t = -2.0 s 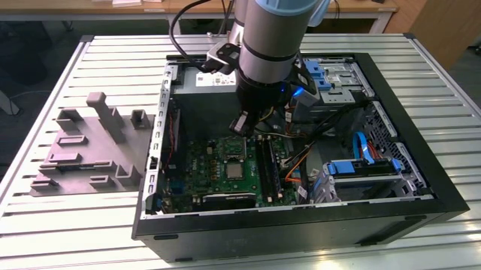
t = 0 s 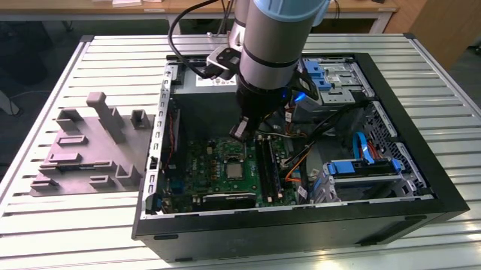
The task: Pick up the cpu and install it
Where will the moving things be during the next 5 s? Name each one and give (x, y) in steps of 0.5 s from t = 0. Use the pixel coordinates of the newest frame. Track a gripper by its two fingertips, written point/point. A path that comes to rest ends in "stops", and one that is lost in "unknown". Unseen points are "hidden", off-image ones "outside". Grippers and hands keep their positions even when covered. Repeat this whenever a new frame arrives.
metal CPU socket load plate: (234, 149) (234, 151) (234, 151) (234, 152) (234, 154) (234, 160) (234, 166) (234, 172) stops

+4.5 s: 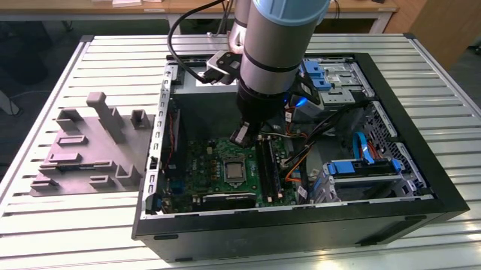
gripper: (250, 146)/(249, 146) (250, 146)/(249, 146) (250, 144)/(250, 144) (250, 143)/(250, 143) (254, 142)/(254, 142) stops

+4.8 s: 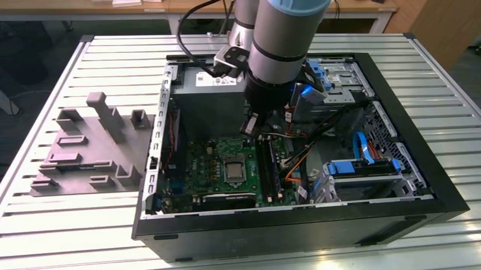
gripper: (255, 138)/(254, 138) (254, 140)/(254, 140) (254, 143)/(254, 143) (253, 144)/(253, 144) (253, 146)/(253, 146) (253, 147)/(253, 147) (253, 147)/(253, 147) (253, 147)/(253, 147) (253, 149)/(253, 149) stops

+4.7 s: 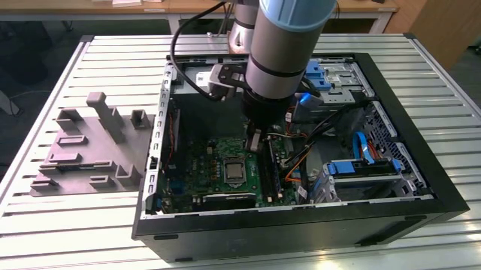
gripper: (253, 151)/(253, 151) (252, 152)/(252, 152) (252, 153)/(252, 154) (252, 154)/(252, 154) (252, 154)/(252, 155) (252, 156)/(252, 156) (252, 158)/(252, 158) (252, 159)/(252, 160) (252, 161)/(252, 161) (252, 163)/(252, 163) (252, 165)/(252, 165)

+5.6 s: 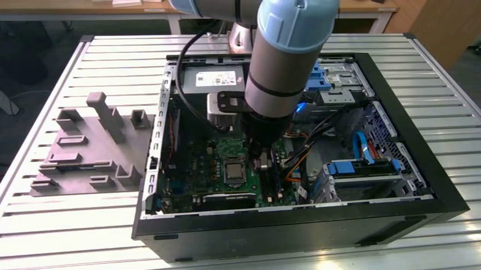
gripper: (253, 167)/(253, 167) (254, 168)/(254, 168) (254, 168)/(254, 169) (253, 169)/(253, 169) (253, 170)/(253, 170) (253, 171)/(253, 172) (253, 173)/(253, 173) (253, 174)/(253, 174) (253, 176)/(253, 176) stops

